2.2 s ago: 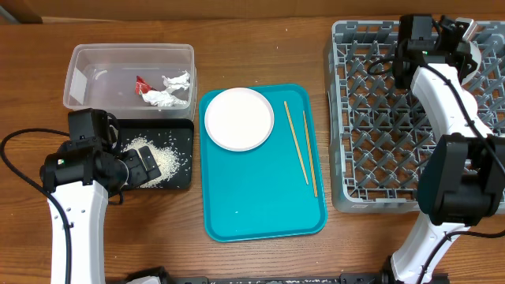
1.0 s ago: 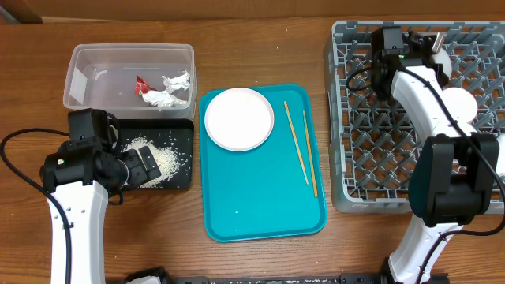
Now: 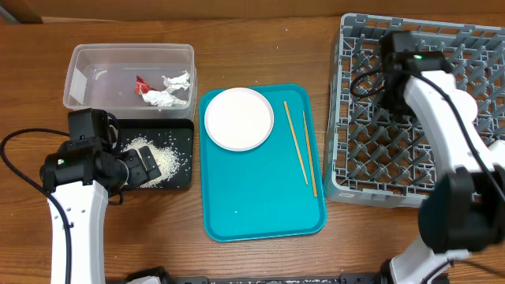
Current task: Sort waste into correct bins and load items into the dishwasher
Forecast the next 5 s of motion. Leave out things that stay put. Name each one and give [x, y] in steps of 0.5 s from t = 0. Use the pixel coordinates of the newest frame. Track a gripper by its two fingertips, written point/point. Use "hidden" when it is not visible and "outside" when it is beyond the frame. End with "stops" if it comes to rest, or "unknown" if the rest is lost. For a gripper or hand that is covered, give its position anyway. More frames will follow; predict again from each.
pale pink plate: [239, 119] [239, 119] [239, 119] [239, 119] [239, 119] [239, 119] [239, 119] [239, 119] [239, 119] [241, 122] [261, 117]
robot's right gripper: [411, 107]/[421, 110] [363, 117]/[366, 118] [348, 172]/[348, 172] [352, 184]/[352, 184] [357, 194]/[357, 194] [364, 190]/[364, 190] [332, 102]/[351, 106] [277, 120]/[294, 119] [271, 127]/[285, 128] [272, 130]/[280, 131] [291, 138]/[291, 138]

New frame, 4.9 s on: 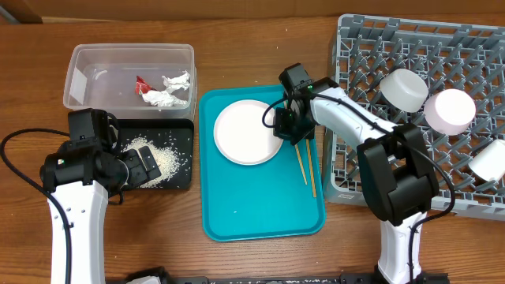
pale pink plate: [249, 132] [311, 56] hidden [377, 65] [371, 67] [365, 69] [359, 71] stops
wooden chopstick: [296, 143] [296, 143] [296, 143] [296, 143] [296, 143] [296, 143] [296, 143] [293, 144] [290, 145] [286, 147] [314, 133]
robot's right gripper: [285, 138]/[285, 138] [355, 63]/[355, 63] [443, 44]/[443, 44] [421, 67]/[422, 67] [358, 87]/[372, 86] [346, 81]/[382, 85] [284, 129]/[312, 125] [279, 132]/[305, 127] [292, 145]/[303, 143] [288, 151]/[288, 151] [297, 135]/[297, 135]

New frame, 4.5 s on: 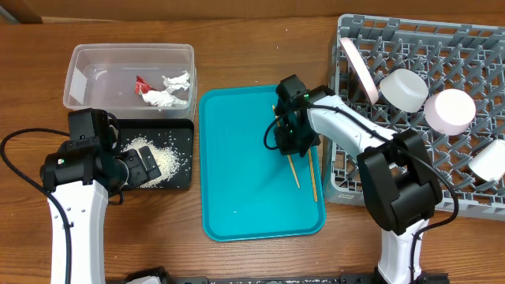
wooden chopstick: [286, 147] [314, 133] [342, 119] hidden hidden hidden hidden hidden hidden hidden hidden
robot's right gripper: [288, 151]/[288, 151] [297, 135]/[297, 135] [346, 124]/[346, 124] [347, 127]/[354, 127] [334, 120]/[350, 121] [296, 144]/[313, 143] [297, 160]/[314, 159] [295, 162]/[312, 159] [295, 162]/[313, 159] [298, 169]/[316, 166] [303, 169]/[309, 168]

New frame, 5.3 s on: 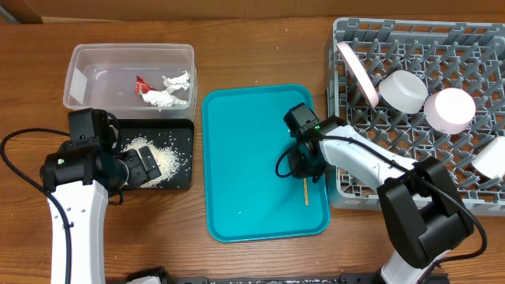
wooden chopstick: [304, 162] [323, 132] [366, 113] [362, 116] [351, 113] [346, 135] [350, 151] stops
robot's left gripper: [113, 189]/[152, 169] [113, 189]/[152, 169] [113, 189]/[152, 169] [113, 189]/[152, 169] [113, 189]/[152, 169] [113, 189]/[152, 169] [113, 189]/[152, 169] [110, 178]/[149, 158] [114, 188]/[153, 168] stops
robot's right gripper: [304, 172]/[307, 171] [334, 124]/[335, 124] [363, 125]/[364, 125] [361, 131]/[361, 131] [350, 122]/[350, 122] [347, 133]/[352, 132] [361, 100]/[371, 102] [402, 110]/[438, 132] [399, 146]/[443, 159] [390, 171]/[433, 185] [378, 147]/[421, 151]

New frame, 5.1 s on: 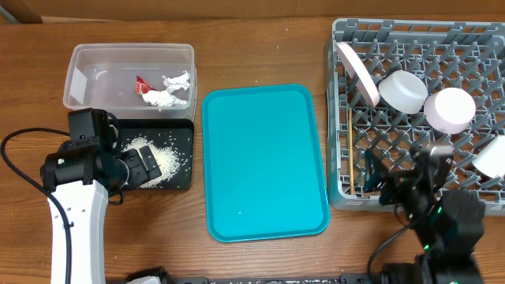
robot's left gripper: [114, 188]/[153, 168] [114, 188]/[153, 168] [114, 188]/[153, 168] [114, 188]/[153, 168] [104, 184]/[145, 163] [120, 171]/[155, 157] [127, 168]/[169, 164] stops
robot's right gripper: [367, 150]/[409, 147] [371, 155]/[416, 148] [363, 161]/[403, 157] stops

